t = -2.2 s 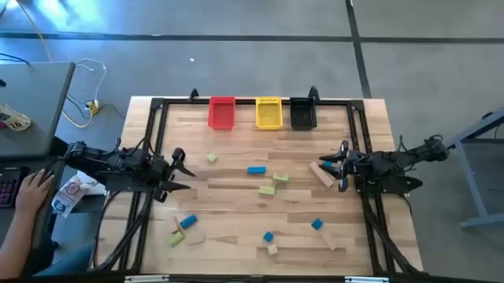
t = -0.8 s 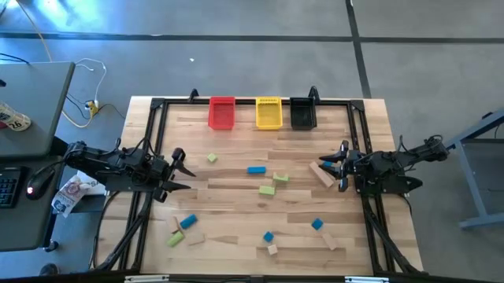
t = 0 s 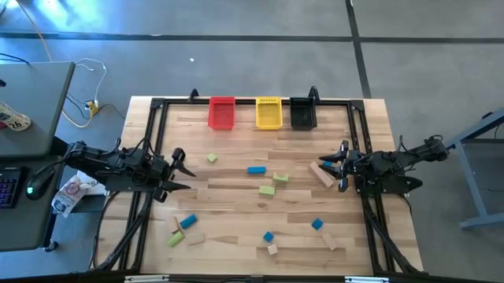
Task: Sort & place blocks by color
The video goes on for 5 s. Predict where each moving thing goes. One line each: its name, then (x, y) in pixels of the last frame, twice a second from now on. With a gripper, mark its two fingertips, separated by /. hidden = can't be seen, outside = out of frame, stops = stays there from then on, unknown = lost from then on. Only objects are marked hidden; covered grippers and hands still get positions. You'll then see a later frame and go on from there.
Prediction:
robot's left gripper: (196, 178)/(191, 188) (196, 178)/(191, 188) (195, 177)/(190, 187) (191, 161)/(187, 171) (195, 143)/(197, 152) (200, 141)/(205, 147) (206, 145)/(212, 151) (206, 150)/(212, 155) (209, 153)/(215, 159) stops

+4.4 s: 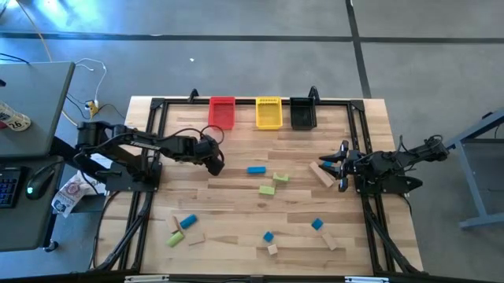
robot's left gripper: (209, 156)/(215, 161) (209, 155)/(215, 161) (213, 156)/(215, 160) (225, 133)/(228, 137) (221, 106)/(225, 109) (221, 109)/(225, 113) (220, 115)/(223, 118) (220, 113)/(225, 118) (219, 107)/(226, 113) (224, 106)/(230, 113) (226, 110)/(232, 117)
robot's right gripper: (318, 165)/(319, 159) (318, 165)/(319, 159) (318, 165)/(319, 159) (318, 165)/(319, 159) (318, 164)/(319, 158) (320, 162)/(319, 157) (320, 161)/(320, 157) (320, 154)/(321, 150) (325, 145)/(327, 140) (332, 135)/(336, 130) (333, 143)/(337, 139)

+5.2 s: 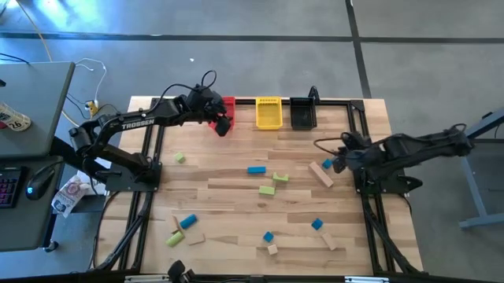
robot's left gripper: (226, 111)/(232, 119) (226, 111)/(232, 119) (226, 112)/(231, 119) (225, 112)/(231, 120) (225, 112)/(231, 120) (223, 115)/(229, 122) (227, 128)/(232, 137) (223, 150)/(226, 160) (217, 171)/(218, 182) (209, 188)/(209, 199) (199, 205)/(200, 216)
robot's right gripper: (332, 153)/(337, 150) (327, 161)/(332, 158) (325, 164)/(334, 158) (322, 167)/(331, 160) (326, 166)/(331, 162) (322, 161)/(326, 158) (307, 133)/(312, 130) (306, 108)/(311, 106) (301, 116)/(306, 114) (300, 118)/(307, 115) (293, 114)/(301, 110)

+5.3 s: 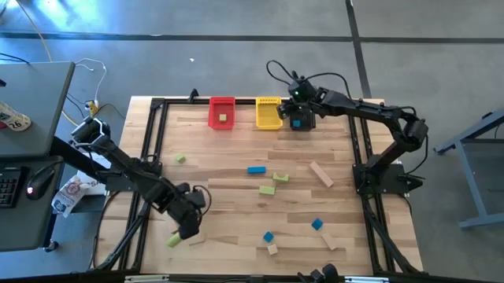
plain wooden block: (196, 239) hidden hidden hidden hidden hidden hidden hidden (254, 167) (257, 160) (260, 153)
robot's left gripper: (195, 211)/(198, 223) (195, 223)/(197, 235) (195, 227)/(197, 238) (195, 230)/(197, 242) (195, 232)/(197, 243) (197, 233)/(198, 238) (212, 227)/(213, 232) (231, 191)/(233, 196) (250, 166)/(252, 171) (256, 159)/(258, 164) (257, 153)/(260, 159)
robot's right gripper: (283, 105)/(291, 101) (277, 101)/(285, 97) (275, 109)/(283, 104) (275, 109)/(283, 104) (275, 110)/(284, 105) (278, 126)/(285, 120) (284, 139)/(290, 131) (275, 156)/(281, 149) (258, 157)/(263, 150) (258, 159)/(263, 151) (258, 156)/(260, 154)

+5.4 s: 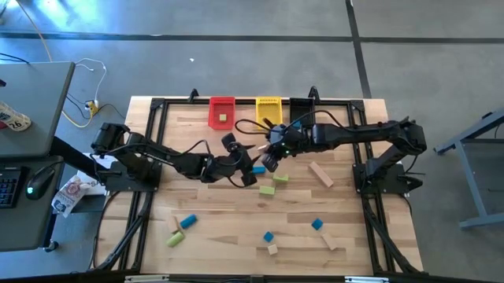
plain wooden block: (262, 148) hidden hidden hidden hidden hidden (270, 117) stops
robot's left gripper: (256, 147)/(260, 155) (250, 150)/(254, 159) (239, 149)/(243, 157) stops
robot's right gripper: (265, 150)/(266, 148) (280, 117)/(281, 116) (271, 108)/(272, 107) (267, 119)/(269, 118) (267, 115)/(271, 112) (272, 124)/(277, 118) (282, 153)/(285, 146) (293, 173)/(295, 165) (307, 183)/(309, 174) (314, 190)/(317, 181) (324, 196)/(327, 187)

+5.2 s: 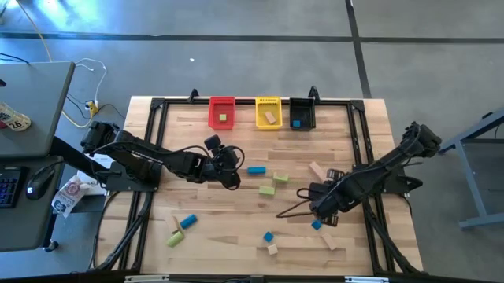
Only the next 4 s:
robot's right gripper: (323, 204)/(325, 195) (323, 214)/(322, 205) (319, 224)/(315, 216) (319, 229)/(314, 221) (318, 229)/(314, 222) (322, 229)/(318, 221) (319, 230)/(316, 222) (320, 227)/(318, 221) (307, 207)/(307, 202)

